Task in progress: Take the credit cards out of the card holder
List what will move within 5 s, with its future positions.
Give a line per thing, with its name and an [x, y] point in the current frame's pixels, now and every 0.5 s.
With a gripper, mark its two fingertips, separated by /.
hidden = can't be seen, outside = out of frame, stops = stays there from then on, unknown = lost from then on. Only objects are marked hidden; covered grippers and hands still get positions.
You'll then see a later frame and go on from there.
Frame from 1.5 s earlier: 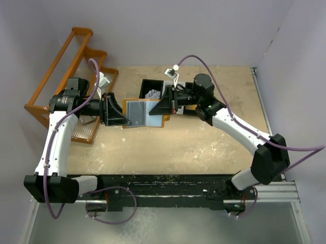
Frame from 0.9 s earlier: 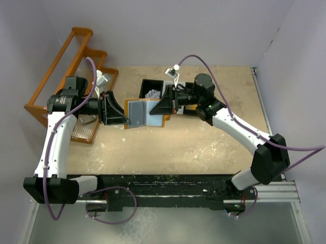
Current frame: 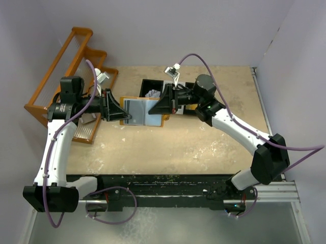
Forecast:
orange card holder: [142, 112] [141, 113] [141, 114] [141, 115] [144, 116] [146, 117] [149, 115] [146, 116] [145, 117] [141, 113] [133, 109]
black credit card with chip: [135, 112] [135, 113] [134, 114] [134, 115] [136, 116] [139, 116] [142, 114] [139, 115] [138, 116] [135, 113] [132, 110]
robot's left gripper: [131, 113]/[131, 115] [131, 114]/[131, 116] [131, 115]/[131, 116] [131, 115]/[131, 116] [131, 113]/[131, 115] [131, 116]/[130, 120] [132, 116]/[130, 119] [132, 117]/[130, 119] [131, 118]/[131, 118] [131, 116]/[131, 116] [120, 110]/[120, 111]
robot's right gripper: [148, 112]/[148, 112] [148, 114]/[148, 114] [143, 118]/[142, 115] [136, 112]/[139, 109] [137, 112]/[138, 112] [144, 114]/[144, 114] [147, 112]/[147, 112] [143, 113]/[143, 113] [141, 114]/[141, 114] [150, 96]/[157, 91] [129, 103]/[147, 96]

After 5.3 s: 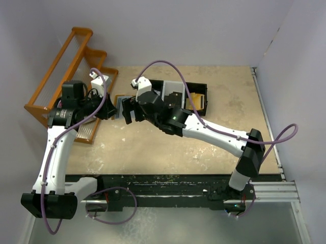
orange card holder: [129, 107] [129, 109] [128, 110] [130, 109] [141, 113] [144, 110] [129, 108] [125, 107] [129, 108] [136, 107] [141, 107]
black credit card with chip: hidden hidden hidden [127, 109] [135, 113] [138, 110] [125, 108] [121, 107] [125, 108] [132, 108] [137, 108]
robot's left gripper: [118, 110]/[119, 110] [119, 112]/[120, 112] [120, 113]/[121, 113] [122, 112]/[123, 113] [130, 116]/[130, 116] [132, 112]/[132, 113] [118, 110]/[119, 110] [115, 110]/[116, 110] [120, 111]/[121, 111] [128, 110]/[128, 110] [131, 110]/[131, 111]
robot's right gripper: [124, 112]/[141, 105] [121, 107]/[139, 101] [122, 107]/[139, 101] [139, 106]/[156, 102] [152, 100]/[167, 95] [161, 97]/[174, 90] [125, 115]/[134, 108] [123, 111]/[139, 105] [130, 101]/[140, 97] [133, 117]/[137, 116] [144, 109]/[147, 108]

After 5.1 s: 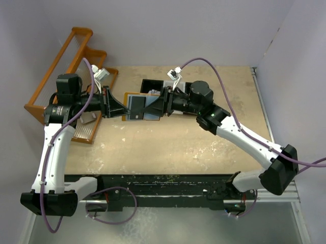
black credit card with chip: [137, 108] [140, 109] [141, 111] [140, 110] [140, 110] [141, 112] [147, 112] [147, 112] [146, 111] [146, 111] [147, 108]
robot's right gripper: [144, 109]/[147, 108] [143, 111]/[145, 109] [146, 110]/[146, 109] [147, 109]/[147, 109] [145, 108]/[145, 108] [147, 110]/[147, 110] [153, 109]/[153, 109] [152, 111]/[152, 111] [153, 110]/[153, 110] [153, 109]/[153, 109] [153, 106]/[153, 106]

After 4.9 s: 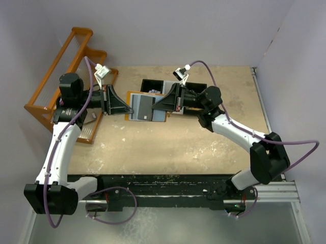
orange card holder: [146, 106] [144, 105] [142, 104] [142, 103] [142, 104] [139, 106] [135, 108] [133, 110] [137, 111] [140, 112] [141, 112]
black credit card with chip: [146, 108] [153, 107] [169, 103] [174, 88] [174, 94] [174, 96] [173, 99] [173, 100] hidden hidden hidden
robot's left gripper: [133, 109]/[133, 109] [131, 107]/[131, 107] [129, 108]/[129, 108] [128, 106]/[128, 106] [127, 107]/[127, 107] [119, 103]/[119, 103] [111, 105]/[111, 105] [124, 113]/[124, 114] [127, 116]/[127, 116] stops
robot's right gripper: [152, 106]/[152, 106] [161, 105]/[161, 105] [173, 101]/[173, 101] [178, 85]/[178, 85] [178, 92]/[178, 92] [172, 96]/[172, 96] [171, 86]/[181, 87] [147, 89]/[158, 83] [132, 110]/[142, 98] [137, 106]/[150, 94] [158, 102]/[173, 90]

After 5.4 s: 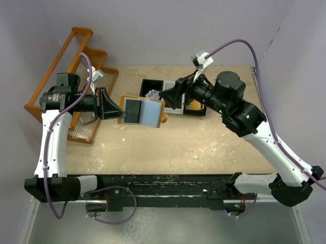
robot's right gripper: [160, 92]/[175, 81] [148, 100]/[153, 93] [141, 113]/[143, 110] [139, 110]/[140, 109] [139, 109]/[139, 108] [138, 107]/[138, 107] [146, 111]/[146, 111] [145, 109]/[145, 108] [140, 110]/[140, 109] stops

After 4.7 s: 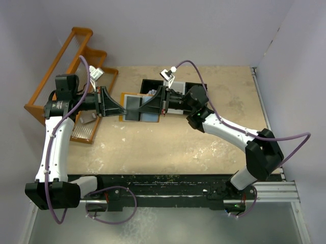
dark credit card with stripe: [133, 109] [134, 110] [137, 110] [158, 103] [174, 90] [175, 97] [173, 100] [173, 101] hidden hidden hidden
robot's right gripper: [138, 110]/[138, 109] [139, 111]/[139, 111] [142, 110]/[142, 110] [162, 104]/[162, 104] [177, 89]/[177, 89] [175, 96]/[175, 96] [172, 97]/[177, 98] [160, 74]/[173, 71] [132, 106]/[144, 92] [133, 106]/[145, 92] [140, 102]/[146, 95]

